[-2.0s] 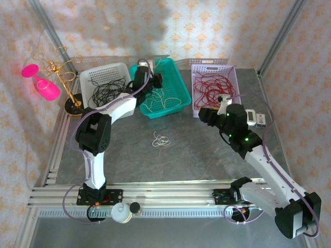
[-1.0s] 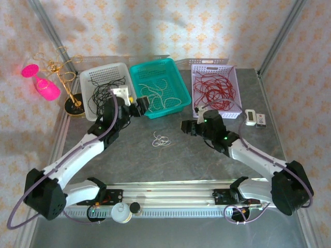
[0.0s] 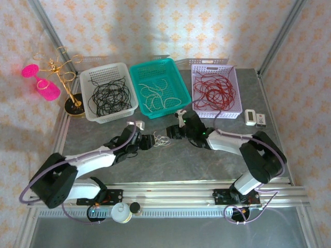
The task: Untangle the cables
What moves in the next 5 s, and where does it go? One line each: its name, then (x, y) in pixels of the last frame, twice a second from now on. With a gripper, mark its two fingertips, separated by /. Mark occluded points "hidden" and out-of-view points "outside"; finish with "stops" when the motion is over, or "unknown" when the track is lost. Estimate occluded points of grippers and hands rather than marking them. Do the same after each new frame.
white cable: (161, 140) (162, 140) (163, 141) (163, 135) (163, 130) (160, 126) (157, 122) (158, 121) (168, 116) (132, 117) (129, 115)
robot's left gripper: (146, 139)/(153, 138) (150, 136)/(156, 135) (155, 134)/(155, 134) (157, 124)/(157, 124) (159, 113)/(159, 113) (158, 113)/(158, 113) (145, 95)/(145, 95) (131, 81)/(131, 81) (128, 79)/(128, 79) (131, 78)/(131, 78) (127, 65)/(127, 65)
robot's right gripper: (168, 130)/(175, 128) (171, 133)/(179, 130) (171, 132)/(178, 130) (173, 129)/(180, 126) (173, 124)/(178, 116) (160, 127)/(161, 122) (160, 133)/(160, 131) (170, 136)/(171, 136) (188, 138)/(189, 139) (200, 132)/(201, 133) (189, 126)/(196, 126)

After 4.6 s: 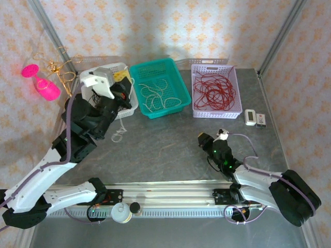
white cable: (123, 118) (131, 114) (139, 110) (147, 109) (156, 104) (152, 104) (156, 103) (159, 102) (162, 102) stops
robot's left gripper: (126, 72)/(126, 72) (130, 66)/(130, 66) (141, 68)/(141, 68) (143, 69)/(143, 69) (147, 69)/(147, 69) (146, 61)/(146, 61) (147, 61)/(147, 61) (150, 61)/(150, 61) (152, 60)/(152, 60) (153, 56)/(153, 56) (154, 56)/(154, 56)
robot's right gripper: (201, 134)/(202, 135) (183, 127)/(189, 126) (169, 130)/(173, 130) (164, 132)/(168, 132) (161, 128)/(163, 128) (162, 129)/(163, 129) (165, 127)/(167, 127) (165, 129)/(168, 129) (162, 130)/(164, 130) (162, 131)/(163, 131) (165, 131)/(167, 129)

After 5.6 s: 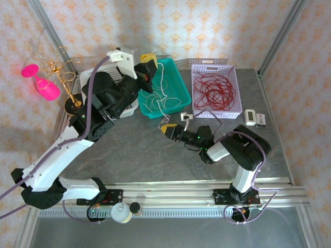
white cable: (162, 99) (162, 98) (162, 98) (162, 98) (162, 97) (160, 94) (156, 88) (152, 86) (147, 84) (127, 65) (120, 56)
robot's left gripper: (154, 55)/(154, 55) (153, 54)/(153, 54) (152, 53)/(152, 53) (153, 53)/(153, 53) (153, 50)/(153, 50) (144, 18)/(144, 18) (114, 2)/(114, 2) outside outside outside outside
robot's right gripper: (162, 128)/(164, 126) (161, 127)/(163, 127) (162, 128)/(163, 127) (161, 125)/(162, 125) (162, 128)/(162, 128) (166, 138)/(166, 138) (181, 142)/(181, 142) (187, 148)/(187, 148) (187, 153)/(187, 153) (182, 151)/(187, 148) (168, 120)/(176, 116)

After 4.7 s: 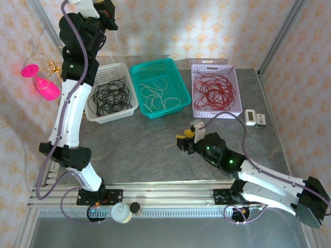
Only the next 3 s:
white cable: (113, 53) (125, 58) (136, 63) (148, 73) (157, 93) stops
robot's left gripper: outside outside outside (141, 15)/(141, 15) (154, 70)/(160, 68) (140, 76)/(157, 73) (111, 109)/(130, 106)
robot's right gripper: (177, 136)/(184, 132) (167, 117)/(175, 113) (170, 115)/(178, 112) (176, 116)/(184, 113) (224, 116)/(233, 120) (238, 123)/(250, 129) (227, 118)/(240, 121)

